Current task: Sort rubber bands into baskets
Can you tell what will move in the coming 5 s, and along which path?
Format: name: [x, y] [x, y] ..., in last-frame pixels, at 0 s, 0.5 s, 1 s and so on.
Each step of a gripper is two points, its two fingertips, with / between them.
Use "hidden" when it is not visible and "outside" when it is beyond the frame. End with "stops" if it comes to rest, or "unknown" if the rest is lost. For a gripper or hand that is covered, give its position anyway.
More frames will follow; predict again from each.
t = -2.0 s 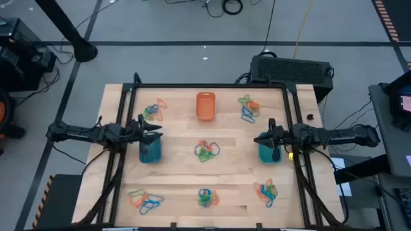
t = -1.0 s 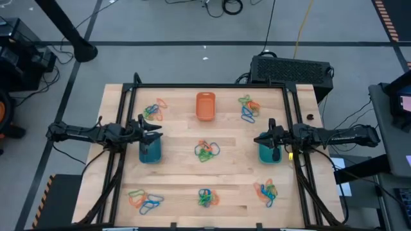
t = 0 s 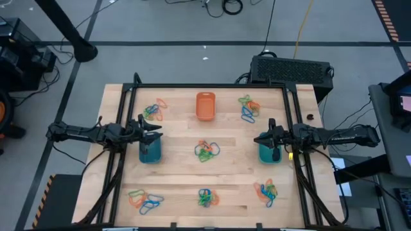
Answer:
robot's left gripper: [163, 128]/[163, 134] [163, 128]/[163, 134] [162, 127]/[163, 134] [160, 124]/[160, 130] [165, 134]/[165, 140] [174, 153]/[173, 160] [190, 150]/[190, 157] [200, 150]/[199, 157] [198, 152]/[197, 159] [198, 151]/[197, 156] [196, 149]/[196, 150]
robot's right gripper: [254, 141]/[254, 140] [254, 141]/[254, 140] [254, 135]/[254, 134] [260, 121]/[260, 120] [253, 124]/[253, 124] [229, 138]/[229, 137] [222, 150]/[222, 149] [216, 151]/[216, 150] stops

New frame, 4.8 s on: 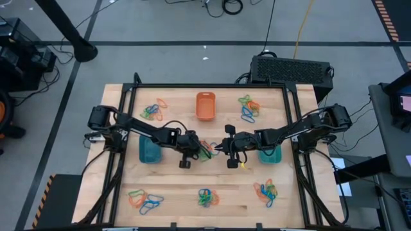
blue rubber band: [200, 149] hidden hidden hidden hidden hidden hidden hidden [150, 148] stops
robot's left gripper: [196, 153]/[196, 153] [191, 146]/[191, 146] [164, 143]/[164, 143] [151, 145]/[151, 146] [153, 148]/[153, 149] [152, 149]/[152, 150] [153, 148]/[154, 150] [156, 140]/[157, 145] [151, 109]/[155, 113] [149, 106]/[152, 110] [151, 105]/[154, 109]
robot's right gripper: [214, 149]/[214, 148] [214, 149]/[214, 148] [213, 148]/[213, 148] [210, 145]/[210, 144] [209, 140]/[209, 140] stops

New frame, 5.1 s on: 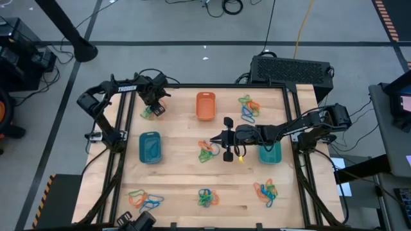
blue rubber band: [152, 109] [152, 109] hidden hidden hidden [152, 148] stops
robot's left gripper: [151, 104]/[154, 108] [153, 105]/[153, 106] [154, 104]/[154, 104] [153, 115]/[153, 115] [152, 136]/[152, 136] [148, 143]/[148, 143] [150, 140]/[150, 141] [147, 137]/[149, 141] [149, 144]/[151, 150] [165, 175]/[165, 181] [160, 200]/[161, 206]
robot's right gripper: [210, 140]/[210, 139] [210, 140]/[210, 139] [210, 140]/[210, 139] [210, 140]/[210, 139] [210, 140]/[210, 140] [210, 140]/[210, 139] [215, 140]/[215, 139] [220, 143]/[220, 142] [220, 143]/[220, 143] [218, 143]/[218, 142] [216, 148]/[216, 148]

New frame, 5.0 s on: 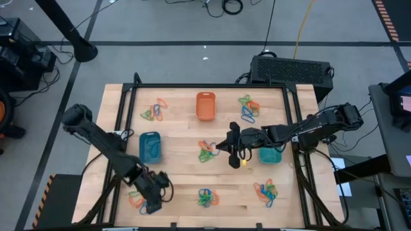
blue rubber band: [151, 204] hidden hidden hidden hidden hidden hidden hidden hidden [150, 153] [150, 153]
robot's left gripper: [160, 200]/[161, 206] [157, 204]/[158, 209] [156, 203]/[158, 209] [156, 204]/[157, 209] [157, 203]/[157, 204] [154, 184]/[154, 184] [155, 150]/[155, 150] [153, 145]/[153, 145] [153, 142]/[155, 145] [169, 134]/[171, 139] [193, 134]/[193, 140]
robot's right gripper: [216, 148]/[216, 148] [214, 156]/[214, 155] [214, 156]/[214, 155] [214, 156]/[214, 155] [214, 156]/[214, 155] [215, 156]/[215, 155] [217, 154]/[217, 153] [219, 148]/[219, 147] [220, 148]/[220, 147] [222, 157]/[222, 156] [247, 176]/[247, 175]

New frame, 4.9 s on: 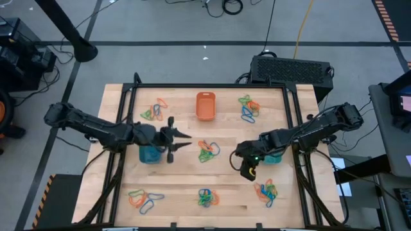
blue rubber band: [266, 192] hidden hidden hidden hidden hidden hidden [247, 187] [234, 173] [220, 159] [211, 150]
robot's left gripper: [193, 136]/[193, 142] [192, 137]/[191, 143] [192, 140]/[191, 145] [192, 140]/[191, 145] [192, 140]/[191, 145] [192, 140]/[191, 145] [192, 140]/[191, 145] [197, 146]/[195, 152] [209, 149]/[207, 154] [212, 147]/[211, 152] [212, 148]/[211, 151]
robot's right gripper: [242, 171]/[242, 171] [258, 191]/[259, 190] [263, 194]/[264, 189] [261, 194]/[262, 188] [261, 195]/[262, 189] [264, 194]/[264, 192] [260, 191]/[260, 191] [237, 175]/[237, 175] [218, 152]/[218, 152] [213, 147]/[213, 147] [213, 147]/[213, 147]

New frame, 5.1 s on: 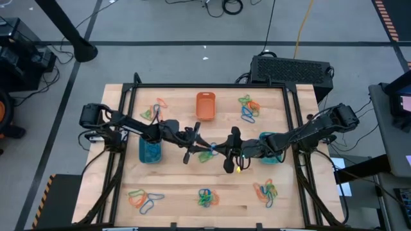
blue rubber band: [211, 150] [211, 150] [194, 141] [170, 144] [152, 147] stops
robot's left gripper: [212, 147]/[211, 150] [211, 148]/[211, 148] [192, 140]/[192, 141] [151, 141]/[151, 141] [149, 142]/[149, 143] [148, 142]/[150, 144] [181, 131]/[181, 134] [186, 132]/[186, 136] stops
robot's right gripper: [213, 148]/[213, 147] [212, 148]/[214, 144] [212, 147]/[214, 137] [215, 148]/[216, 138] [215, 148]/[216, 138] [217, 143]/[219, 133] [238, 118]/[244, 111] [246, 120]/[252, 114] [249, 124]/[255, 119] [250, 123]/[255, 120] [252, 121]/[252, 121]

